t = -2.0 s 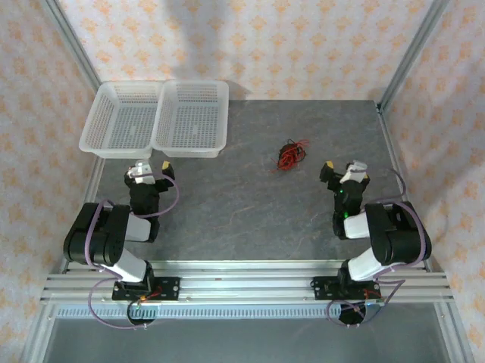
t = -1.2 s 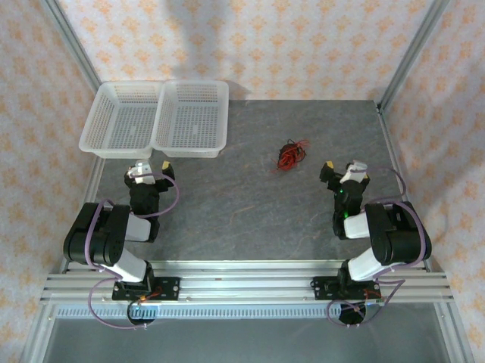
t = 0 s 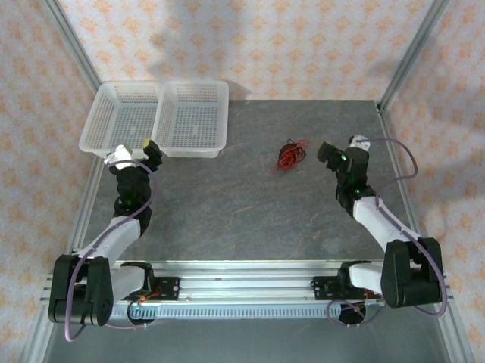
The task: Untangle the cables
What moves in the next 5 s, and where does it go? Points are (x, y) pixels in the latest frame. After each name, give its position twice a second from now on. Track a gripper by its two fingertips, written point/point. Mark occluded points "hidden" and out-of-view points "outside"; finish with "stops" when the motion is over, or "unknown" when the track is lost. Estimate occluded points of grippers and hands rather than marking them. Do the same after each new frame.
black cable: (290, 151) (290, 151) (288, 157) (286, 163) (259, 187) (275, 194) (285, 198) (289, 199) (289, 199) (285, 202) (277, 200)
black cable: (290, 151) (290, 151) (288, 157) (286, 163) (258, 188) (274, 195) (283, 198) (287, 200) (287, 200) (283, 203) (275, 201)
black cable: (293, 150) (293, 150) (290, 157) (288, 163) (261, 185) (277, 193) (287, 196) (291, 197) (291, 197) (288, 200) (280, 197)
red cable: (289, 157) (289, 157) (286, 163) (283, 169) (261, 194) (275, 201) (285, 203) (289, 204) (290, 204) (286, 207) (276, 206)
tangle of red cables: (290, 156) (290, 156) (288, 162) (285, 168) (262, 192) (277, 200) (287, 201) (291, 202) (292, 203) (287, 206) (278, 204)
robot's left gripper: (122, 153)/(146, 141) (142, 142)/(166, 130) (152, 149)/(176, 138) (165, 154)/(189, 145) (190, 161)/(215, 158) (217, 187)/(241, 188) (244, 189)/(267, 192) (259, 186)/(282, 190) (274, 190)/(290, 196) (277, 196)/(278, 196) (268, 194)/(268, 194)
robot's right gripper: (328, 145)/(351, 154) (277, 147)/(297, 155) (281, 153)/(295, 158) (282, 162)/(284, 162) (261, 191)/(262, 191) (275, 200)/(276, 201) (292, 200)/(297, 207) (303, 205)/(317, 218) (303, 204)/(317, 217) (298, 199)/(310, 211) (281, 202)/(292, 212)

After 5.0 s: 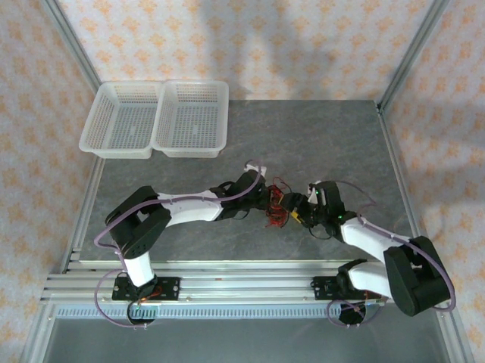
black cable: (277, 200) (266, 195) (264, 192) (261, 189) (261, 189) (254, 190) (251, 192) stops
black cable: (275, 201) (265, 196) (262, 193) (258, 191) (258, 191) (251, 192) (248, 193) (246, 194) (240, 196) (236, 200) (236, 206)
black cable: (280, 197) (270, 192) (268, 189) (265, 186) (264, 186) (258, 187) (255, 189) (254, 190) (253, 189) (255, 188) (258, 188)
red cable: (276, 206) (265, 200) (262, 196) (258, 191) (260, 192) (252, 194) (250, 196) (248, 197) (244, 197) (240, 200) (242, 203)
tangle of red cables: (278, 204) (268, 200) (265, 196) (263, 192) (264, 192) (257, 193) (255, 195) (253, 195) (251, 195) (250, 195) (255, 196)
robot's left gripper: (268, 194)/(268, 194) (257, 193)/(257, 193) (249, 193)/(249, 192) (232, 196)/(248, 193) (239, 191)/(253, 193) (241, 193)/(241, 193) (242, 197)/(242, 197) (241, 197)/(241, 197) (232, 197)/(232, 197) (215, 198)/(219, 197) (220, 186)/(237, 185)
robot's right gripper: (281, 202)/(292, 212) (271, 205)/(282, 213) (275, 200)/(276, 200) (279, 195)/(280, 195) (276, 193)/(276, 193) (271, 193)/(286, 195) (262, 188)/(281, 196) (263, 196)/(274, 201) (270, 190)/(270, 190) (273, 186)/(273, 186) (270, 185)/(284, 186)

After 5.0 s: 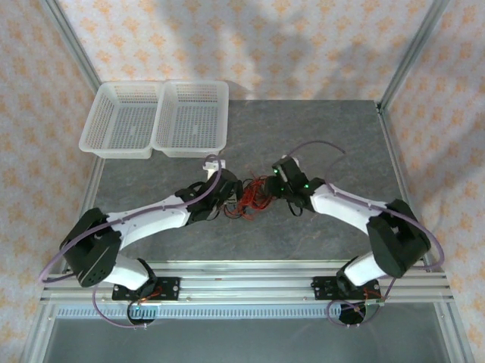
black cable: (250, 195) (255, 195) (253, 195) (252, 194) (252, 194) (254, 194) (255, 193) (258, 192) (263, 191) (267, 189) (272, 189)
black cable: (258, 188) (262, 188) (262, 188) (262, 188) (262, 188) (263, 188) (263, 187) (265, 186) (270, 185) (274, 184) (280, 184)
tangle of red cables: (255, 196) (260, 195) (257, 196) (255, 196) (255, 197) (257, 197) (257, 197) (260, 197) (266, 197) (271, 197) (276, 196)
robot's left gripper: (220, 186)/(237, 185) (233, 195)/(248, 195) (241, 198)/(245, 198) (226, 198)/(226, 198) (212, 196)/(225, 195) (220, 180)/(240, 181) (232, 191)/(245, 192) (234, 196)/(234, 196) (224, 190)/(225, 190) (230, 187)/(248, 188) (226, 202)/(252, 205)
robot's right gripper: (270, 185)/(284, 186) (270, 197)/(281, 206) (271, 201)/(275, 203) (281, 189)/(281, 189) (286, 188)/(293, 188) (270, 193)/(284, 201) (264, 195)/(274, 204) (272, 200)/(273, 200) (286, 190)/(288, 190) (292, 183)/(308, 185) (280, 193)/(296, 197)

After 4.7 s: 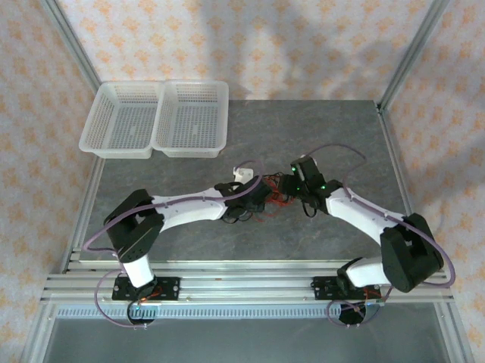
black cable: (269, 189) (274, 189) (279, 189) (283, 189) (283, 189) (283, 189) (283, 189) (285, 187) stops
black cable: (244, 209) (240, 201) (237, 193) (233, 185) (236, 189) (236, 189) (236, 189) (225, 193) (214, 197) (206, 197) (199, 195)
black cable: (276, 184) (283, 185) (291, 185) (298, 186) (298, 186) (298, 186) (298, 186) (301, 186) (303, 186) stops
red cable: (252, 203) (248, 198) (245, 193) (241, 188) (233, 193) (233, 193) (233, 193) (227, 192) (219, 194) (215, 197) hidden
tangle of red cables: (274, 197) (278, 196) (282, 195) (286, 194) (288, 193) (289, 193) (290, 194) (291, 193) (291, 194) (293, 195) (297, 197)
robot's left gripper: (230, 194)/(256, 197) (221, 201)/(247, 201) (196, 201)/(222, 196) (180, 204)/(205, 197) (190, 186)/(218, 182) (233, 178)/(259, 180) (246, 181)/(271, 186) (228, 186)/(251, 186) (194, 197)/(218, 192) (215, 175)/(243, 174) (255, 180)/(279, 188)
robot's right gripper: (284, 184)/(301, 187) (282, 196)/(295, 199) (312, 194)/(312, 194) (329, 188)/(329, 188) (315, 180)/(329, 184) (303, 183)/(319, 188) (298, 192)/(313, 196) (314, 190)/(318, 191) (321, 191)/(326, 193) (309, 188)/(322, 193) (320, 175)/(339, 185)

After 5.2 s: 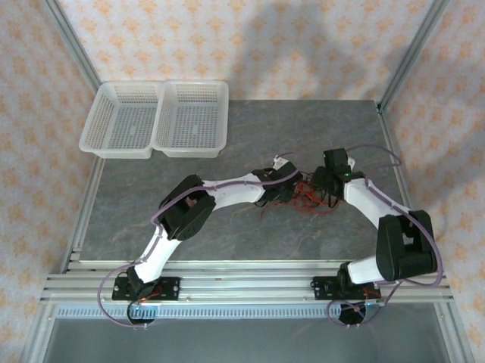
black cable: (291, 187) (279, 187) (264, 195) (261, 195) (257, 192) (253, 190) (241, 185) (239, 174) (240, 171) (242, 162) (232, 144)
black cable: (199, 195) (189, 206) (168, 222) (171, 222) (183, 220) (195, 217) (205, 216) stops
black cable: (310, 187) (299, 182) (292, 182) (288, 182) (286, 184) (284, 186) (282, 188) (282, 188) (282, 187) (283, 185) (285, 182)
red cable: hidden hidden (185, 212) (185, 212) (190, 213) (195, 214) (199, 216) (199, 216) (200, 215) (202, 211) (202, 211)
tangle of red cables: (300, 197) (286, 195) (278, 200) (277, 199) (276, 199) (274, 200) (273, 200) (273, 200) stops
robot's left gripper: (261, 179)/(284, 188) (252, 182)/(252, 182) (223, 194)/(223, 194) (220, 187)/(220, 187) (254, 168)/(254, 168) (252, 158)/(268, 161) (234, 159)/(251, 160) (207, 202)/(224, 202) (215, 203)/(215, 203) (231, 157)/(231, 157) (227, 124)/(227, 124)
robot's right gripper: (320, 178)/(338, 187) (315, 189)/(328, 196) (334, 190)/(334, 190) (344, 179)/(344, 179) (332, 176)/(332, 176) (319, 190)/(325, 194) (286, 172)/(301, 176) (280, 176)/(294, 180) (281, 180)/(296, 184) (259, 185)/(271, 188) (250, 185)/(261, 188)

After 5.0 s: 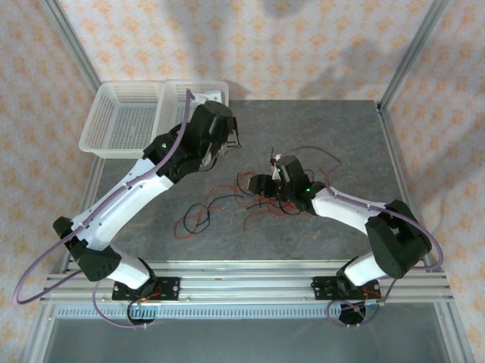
black cable: (232, 144) hidden hidden (138, 126) (134, 124) stops
red cable: (202, 211) (202, 211) (202, 211) (202, 211) (202, 211) (202, 211) (202, 211) (202, 211) (203, 214) (212, 195) (207, 157)
robot's left gripper: (226, 123)/(226, 123) (169, 77)/(169, 77) (116, 72)/(116, 72) (129, 112)/(131, 111) (126, 110)/(141, 102) (130, 97)/(149, 88) (149, 115)/(168, 108) (157, 135)/(177, 130) (177, 170)/(195, 165) (189, 197)/(203, 194) (193, 198)/(207, 196)
robot's right gripper: (250, 185)/(261, 188) (257, 193)/(268, 196) (260, 196)/(271, 199) (261, 198)/(272, 202) (253, 203)/(266, 205) (218, 212)/(231, 211) (203, 199)/(217, 198) (203, 196)/(209, 196) (214, 196)/(214, 196) (212, 162)/(212, 162) (208, 126)/(208, 126)

